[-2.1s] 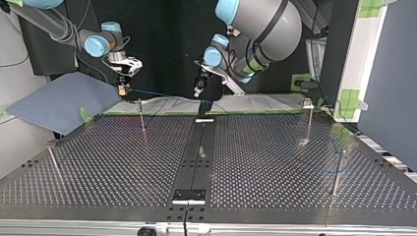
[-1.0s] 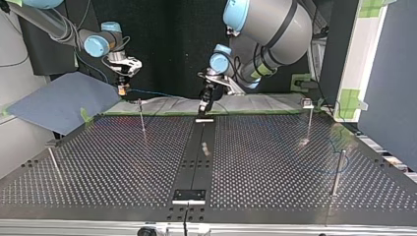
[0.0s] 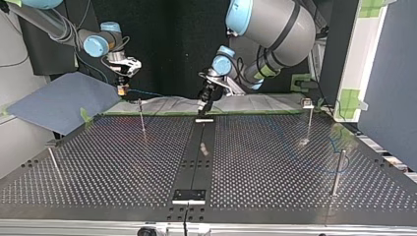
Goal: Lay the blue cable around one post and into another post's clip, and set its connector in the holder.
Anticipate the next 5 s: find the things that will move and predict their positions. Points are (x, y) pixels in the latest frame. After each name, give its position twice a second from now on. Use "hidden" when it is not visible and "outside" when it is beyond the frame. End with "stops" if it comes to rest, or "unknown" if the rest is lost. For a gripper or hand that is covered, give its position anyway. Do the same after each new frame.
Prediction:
robot's left gripper: (200, 106) (200, 104) (203, 102) (206, 106) (208, 108) (212, 108) (212, 108) (211, 108) (210, 107) (210, 108) (206, 106)

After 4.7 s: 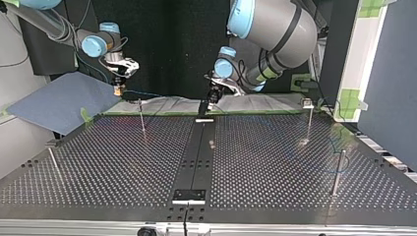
blue cable with connector: (267, 126) (267, 126) (266, 126) (266, 126) (266, 126) (265, 126) (264, 126) (264, 126) (262, 125) (260, 124) (258, 123)
robot's left gripper: (210, 108) (206, 106) (205, 106) (205, 106) (205, 106) (201, 103) (199, 103) (197, 101) (198, 101) (189, 97) (177, 96)
robot's right gripper: (120, 90) (118, 91) (118, 91) (119, 90) (116, 91) (114, 91) (113, 91) (112, 91) (112, 91) (107, 91) (100, 95)

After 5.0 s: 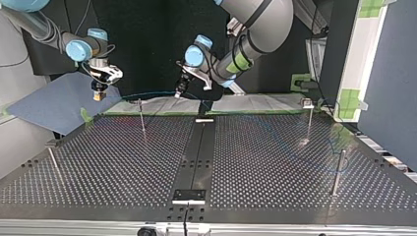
blue cable with connector: (258, 123) (256, 124) (254, 125) (253, 125) (254, 125) (254, 126) (253, 127) (253, 128) (251, 129) stops
robot's left gripper: (177, 96) (178, 98) (179, 99) (180, 101) (181, 103) (183, 108) (183, 112) (185, 115) (184, 117) stops
robot's right gripper: (100, 95) (95, 96) (92, 98) (93, 102) (95, 100) (95, 100) (94, 103) (95, 105) (91, 110) (89, 115) (84, 119)

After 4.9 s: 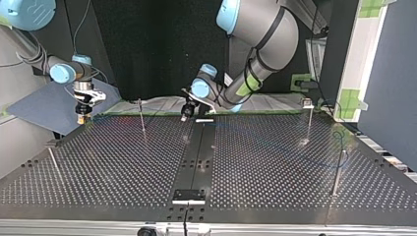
blue cable with connector: (248, 131) (250, 129) (253, 127) (255, 126) stops
robot's left gripper: (183, 120) (182, 113) (172, 102) (162, 93) (162, 93) (163, 93) (163, 93) (164, 92) (165, 92) (172, 101) (175, 103)
robot's right gripper: (84, 119) (88, 117) (93, 118) (96, 117) (97, 117) (98, 117) stops

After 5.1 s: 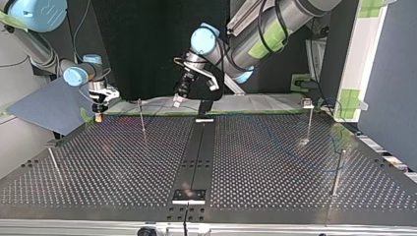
robot's left gripper: (176, 103) (186, 101) (201, 102) (211, 90) (219, 72) (223, 61) (232, 48) stops
robot's right gripper: (102, 117) (104, 117) (105, 117) (106, 117) (106, 117) (107, 117) (107, 117) (107, 119) (105, 129) (105, 127) (100, 126)

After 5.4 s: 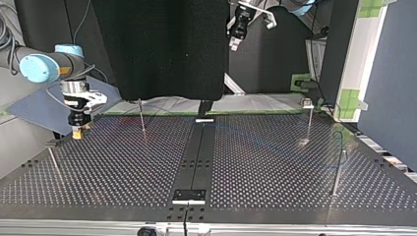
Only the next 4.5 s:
blue cable with connector: (238, 130) (226, 126) (223, 124) stops
robot's right gripper: (81, 132) (54, 133) (48, 130) (51, 129) (49, 130) (44, 130) (48, 130) (50, 133) (52, 136) (53, 138)

